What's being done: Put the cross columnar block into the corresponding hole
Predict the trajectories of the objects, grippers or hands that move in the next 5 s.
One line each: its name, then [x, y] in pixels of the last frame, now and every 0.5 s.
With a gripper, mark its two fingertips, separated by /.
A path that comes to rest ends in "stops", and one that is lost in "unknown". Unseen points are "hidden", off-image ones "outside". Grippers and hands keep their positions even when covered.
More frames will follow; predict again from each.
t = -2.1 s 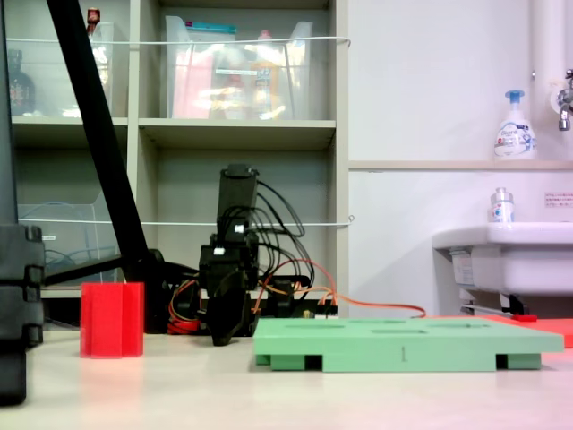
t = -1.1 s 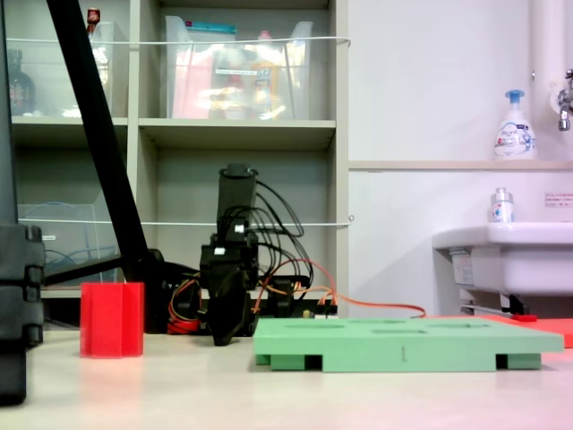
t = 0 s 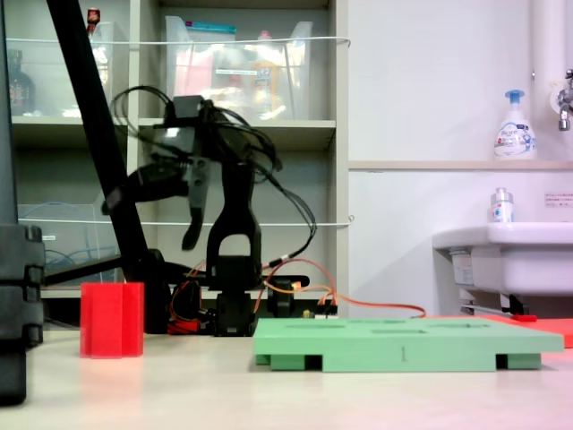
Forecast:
red cross-shaped block: [112, 320] [112, 320] [112, 320] [115, 318] [127, 309] [144, 295] [162, 281] [260, 250] [353, 250] [412, 252] [435, 260]
black robot gripper: [105, 212]/[186, 249] [68, 261]/[175, 300] [52, 287]/[164, 331] [73, 295]/[156, 324] [93, 287]/[165, 307] [118, 270]/[184, 290] [142, 254]/[202, 274] [232, 235]/[299, 240] [321, 240]/[386, 233] [375, 247]/[440, 231] [398, 257]/[462, 238]

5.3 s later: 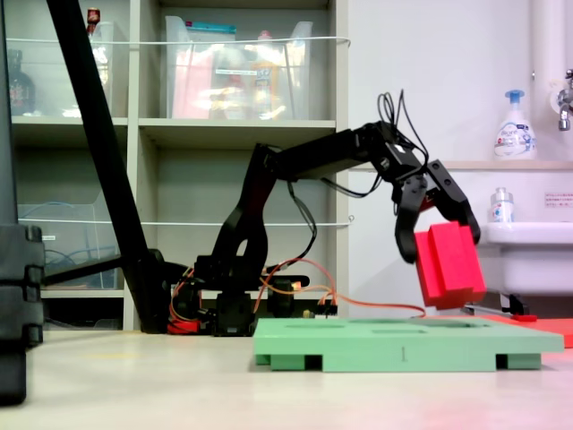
red cross-shaped block: [449, 265] [451, 279] [453, 296] [460, 315] stops
black robot gripper: [411, 262]/[475, 243] [413, 276]/[478, 257] [417, 293]/[482, 277] [425, 307]/[493, 291] [400, 313]/[500, 317] [357, 219]/[456, 227] [285, 106]/[343, 111] [222, 140]/[228, 140] [230, 309]/[235, 310] [231, 345]/[236, 345] [227, 345]/[232, 345]

